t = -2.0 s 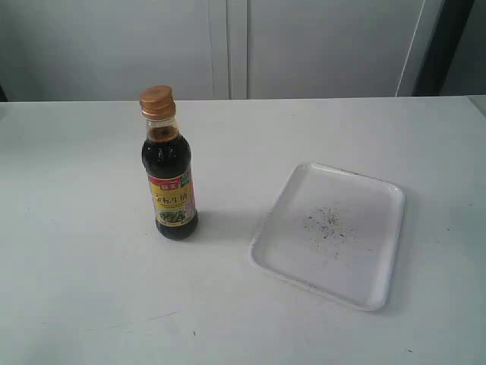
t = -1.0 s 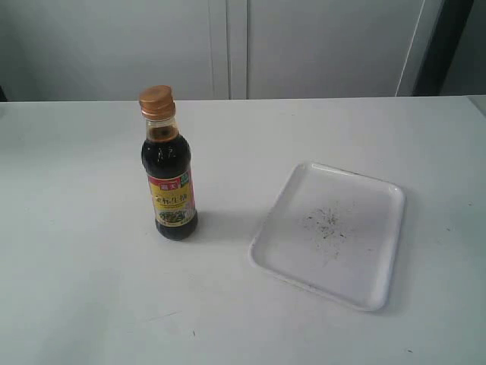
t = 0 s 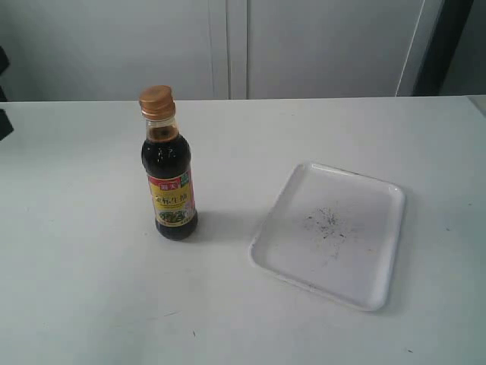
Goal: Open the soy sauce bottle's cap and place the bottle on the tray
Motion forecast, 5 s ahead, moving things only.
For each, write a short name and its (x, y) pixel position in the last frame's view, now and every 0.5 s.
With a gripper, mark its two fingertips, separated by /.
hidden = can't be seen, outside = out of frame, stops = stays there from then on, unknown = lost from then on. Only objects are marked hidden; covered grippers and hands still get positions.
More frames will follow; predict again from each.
robot's left gripper: (4, 44)/(7, 44) (93, 39)/(100, 43) (95, 40)/(140, 61) (149, 62)/(186, 87) (161, 115)/(196, 138) (176, 139)/(210, 161) (178, 157)/(211, 178) (185, 160)/(207, 178) (188, 161)/(209, 184) stops

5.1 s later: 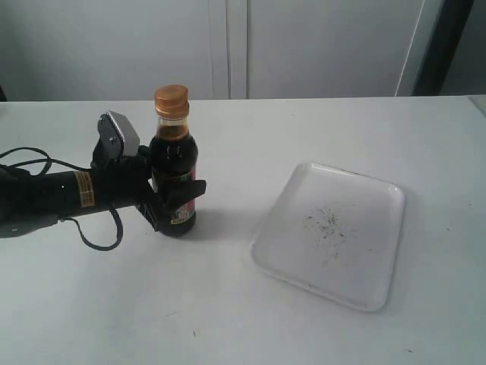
robot's right gripper: outside (459, 5)/(459, 5) (338, 70)/(339, 70) (265, 106)/(265, 106) (213, 114)/(213, 114) (195, 106)/(195, 106) (188, 96)/(188, 96) (159, 52)/(159, 52) (141, 36)/(141, 36) (130, 22)/(130, 22) (183, 127)/(183, 127)

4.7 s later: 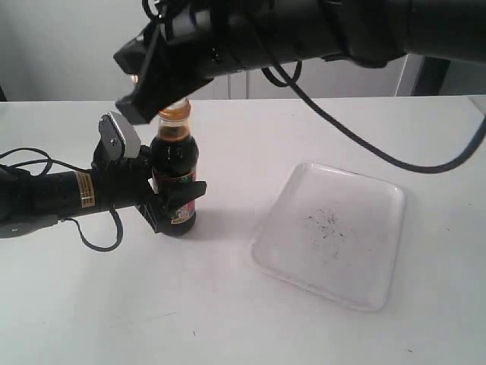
soy sauce bottle with orange flip cap: (173, 160) (173, 160) (173, 160) (173, 160) (171, 159) (200, 142) (253, 128) (309, 120) (329, 142) (335, 154) (332, 162)
robot's left gripper: (189, 161)/(209, 186) (189, 161)/(209, 186) (189, 161)/(209, 186) (189, 160)/(209, 185) (186, 159)/(207, 184) (205, 135)/(231, 157) (259, 134)/(290, 156) (319, 122)/(355, 149) (342, 141)/(377, 167) (341, 155)/(375, 180) (338, 165)/(371, 190)
robot's right gripper: (123, 62)/(123, 61) (242, 126)/(243, 126) (341, 99)/(341, 99) (425, 81)/(425, 81) (446, 84)/(446, 84) (451, 82)/(451, 82) (439, 96)/(440, 96) (460, 116)/(460, 116) stops

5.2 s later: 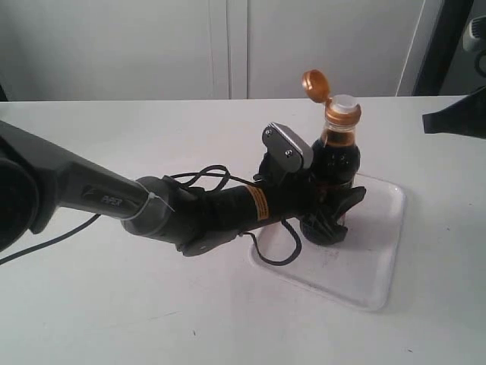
robot's left gripper: (338, 165)/(371, 189) (335, 152)/(384, 188) (330, 146)/(380, 183) (332, 110)/(386, 149) (322, 59)/(384, 98) (299, 16)/(364, 45) (183, 1)/(186, 3) (19, 49)/(23, 50) outside outside outside
robot's right gripper: (459, 116)/(459, 116) (459, 116)/(459, 116) (459, 115)/(459, 115) (459, 113)/(459, 113) (459, 113)/(459, 113) (461, 109)/(461, 109) (446, 80)/(446, 80) (434, 91)/(434, 91) (468, 145)/(468, 144) outside outside

